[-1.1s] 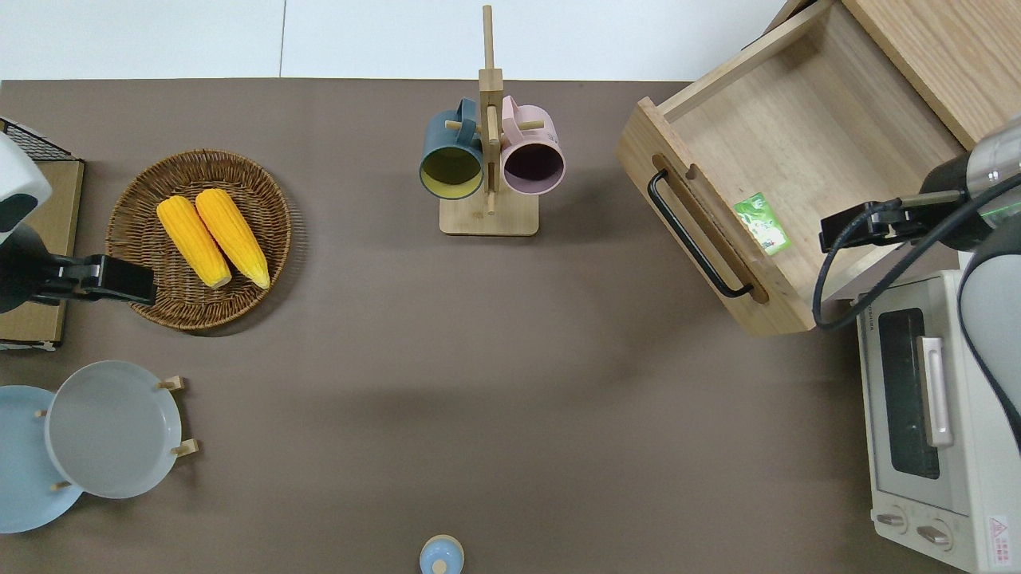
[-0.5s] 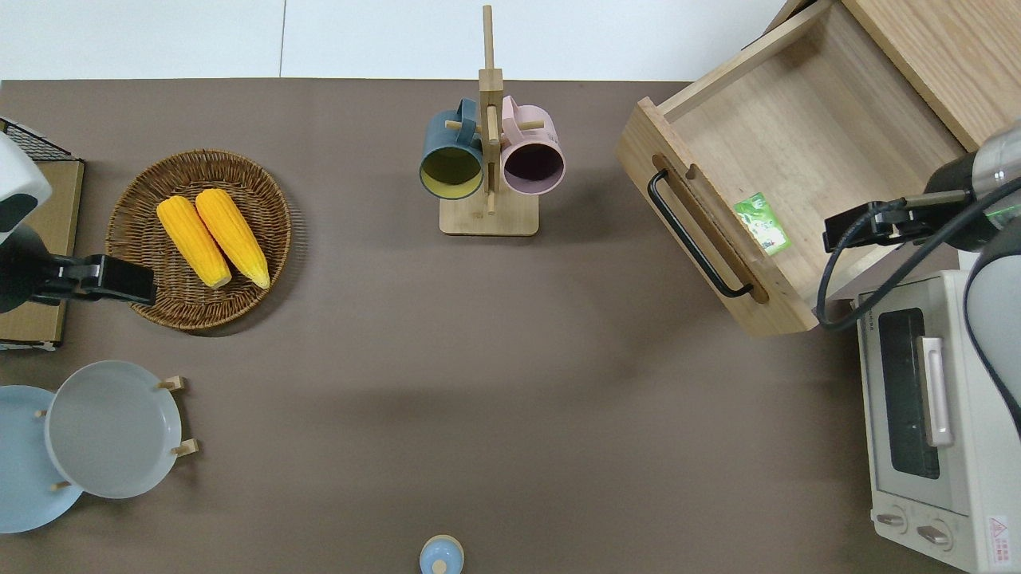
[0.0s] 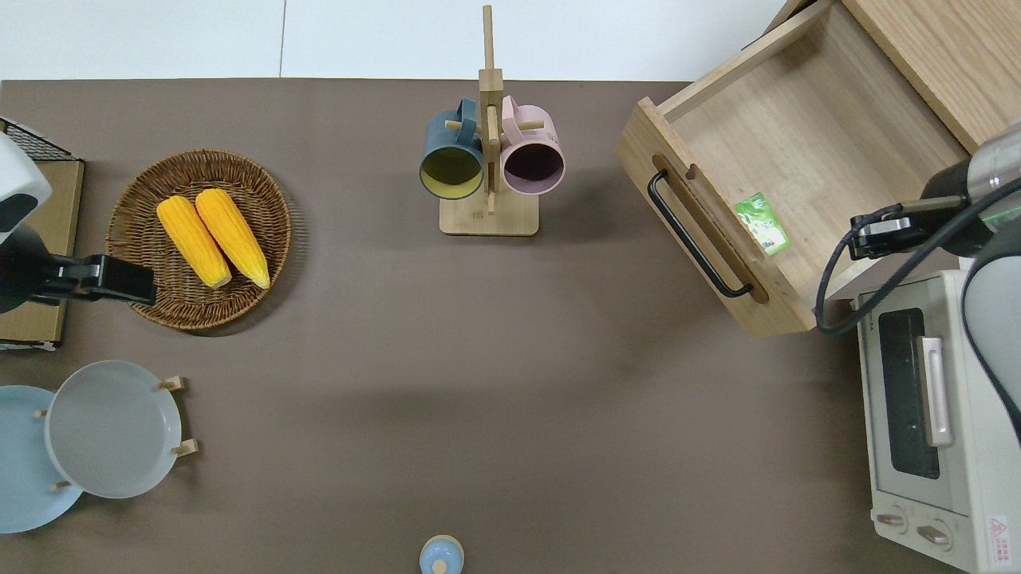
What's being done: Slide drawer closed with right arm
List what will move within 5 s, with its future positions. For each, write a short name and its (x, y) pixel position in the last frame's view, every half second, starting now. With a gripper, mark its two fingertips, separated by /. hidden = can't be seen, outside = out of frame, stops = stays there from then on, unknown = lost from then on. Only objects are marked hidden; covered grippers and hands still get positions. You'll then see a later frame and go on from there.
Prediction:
wooden drawer with black handle: (794, 172) (794, 172) (794, 172) (794, 172) (794, 172) (794, 172) (794, 172) (794, 172) (802, 167) (822, 154) (846, 138)
right gripper: (850, 226)/(853, 252) (856, 235)/(859, 262) (874, 251)/(877, 278) (809, 268)/(811, 294) (706, 278)/(708, 301) (650, 279)/(654, 298) (651, 260)/(661, 277) (673, 237)/(684, 253) (704, 218)/(715, 234) (730, 203)/(741, 219) (756, 186)/(768, 202)

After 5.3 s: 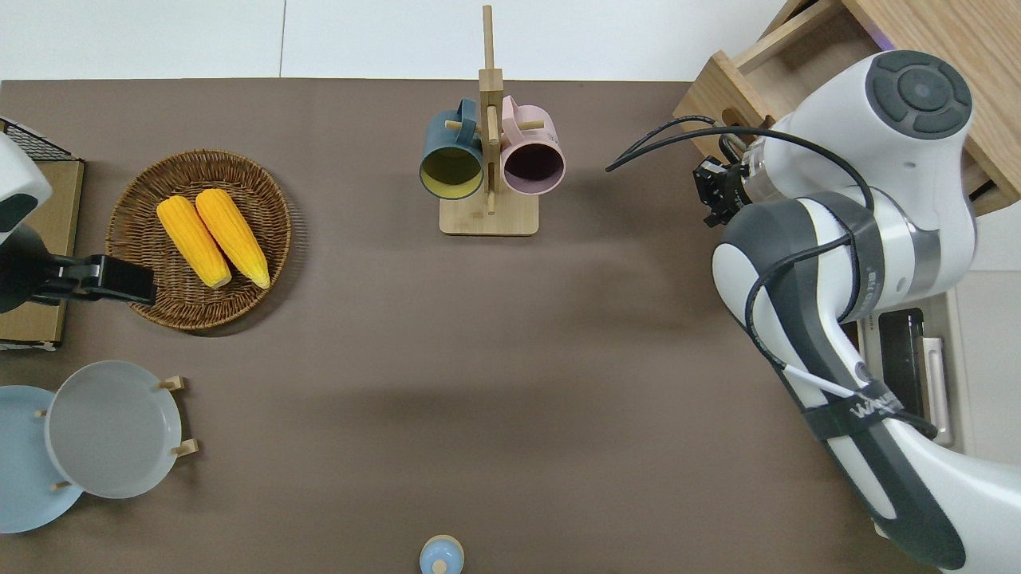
wooden drawer with black handle: (862, 128) (894, 105) (919, 87) (938, 74) (951, 66) stops
right gripper: (774, 175)/(785, 191) (808, 150)/(820, 166) (835, 131)/(846, 147) (855, 118)/(866, 134) (867, 111)/(878, 127) (871, 109)/(882, 124) (871, 108)/(882, 124) (832, 146)/(843, 162) (792, 182)/(801, 203) (763, 203)/(767, 229) (763, 215)/(767, 240)

